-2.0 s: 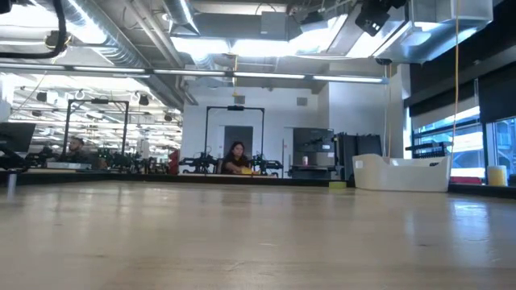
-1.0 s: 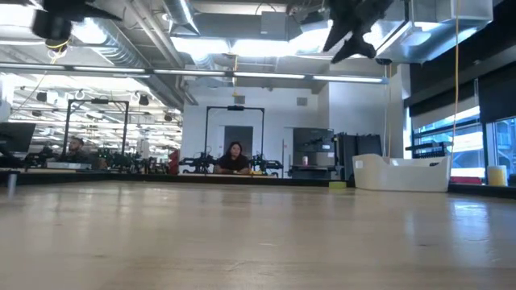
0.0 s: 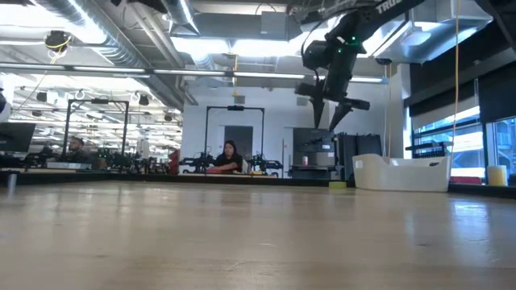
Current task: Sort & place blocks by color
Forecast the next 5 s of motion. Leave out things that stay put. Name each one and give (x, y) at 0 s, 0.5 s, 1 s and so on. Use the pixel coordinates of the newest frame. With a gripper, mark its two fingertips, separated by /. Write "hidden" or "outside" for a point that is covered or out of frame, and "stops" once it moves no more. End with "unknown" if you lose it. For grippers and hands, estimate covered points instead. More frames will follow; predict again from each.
yellow-green block: (337, 184) (334, 184) (331, 184) (329, 184) (323, 184) (301, 184) (298, 184) stops
white plastic bin: (401, 173) (401, 173) (401, 173) (401, 173) (399, 171) (388, 162) (388, 170) stops
robot's left gripper: (169, 10)/(178, 2) (172, 34)/(177, 30) (167, 45)/(170, 43) stops
robot's right gripper: (316, 128)/(329, 131) (318, 150)/(332, 152) (331, 175)/(346, 174) (327, 185)/(341, 185) (327, 185)/(341, 185) (299, 180)/(312, 183) (299, 180)/(311, 183) (300, 161)/(310, 163) (288, 166)/(294, 166) (294, 173)/(297, 173) (299, 183)/(303, 182)

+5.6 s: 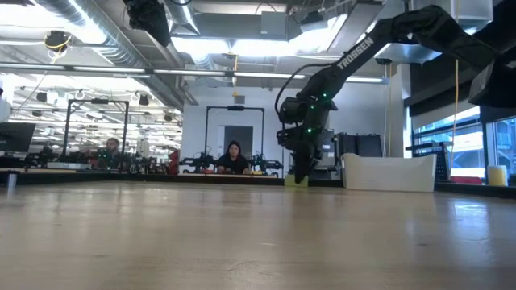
yellow-green block: (296, 181) (305, 133) (314, 85) (320, 56) hidden hidden hidden hidden hidden hidden hidden
robot's left gripper: (167, 45)/(170, 42) (167, 45)/(170, 42) (169, 44)/(168, 39) (183, 27)/(180, 19) (213, 24)/(204, 13) (234, 9)/outside (235, 16)/(228, 6) (234, 22)/(229, 14) (226, 38)/(222, 30) (206, 24)/(205, 17) outside
robot's right gripper: (297, 182)/(300, 182) (296, 172)/(298, 173) (308, 108)/(310, 108) (348, 31)/(352, 34) outside outside outside outside (407, 18)/(419, 24) (380, 34)/(388, 34) (368, 32)/(369, 32)

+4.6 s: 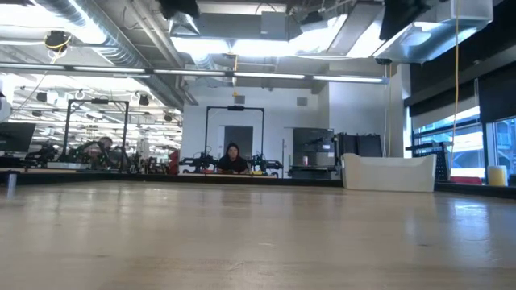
robot's left gripper: (201, 16)/(200, 10) outside outside outside outside outside outside (130, 49)/(130, 49) (134, 71)/(134, 71) (138, 83)/(138, 83) (139, 83)/(139, 83)
robot's right gripper: (381, 39)/(386, 38) (365, 23)/(365, 23) outside outside outside outside (412, 20)/(412, 20) (395, 57)/(395, 57) (395, 65)/(395, 65) (396, 72)/(396, 72) (395, 80)/(395, 80)

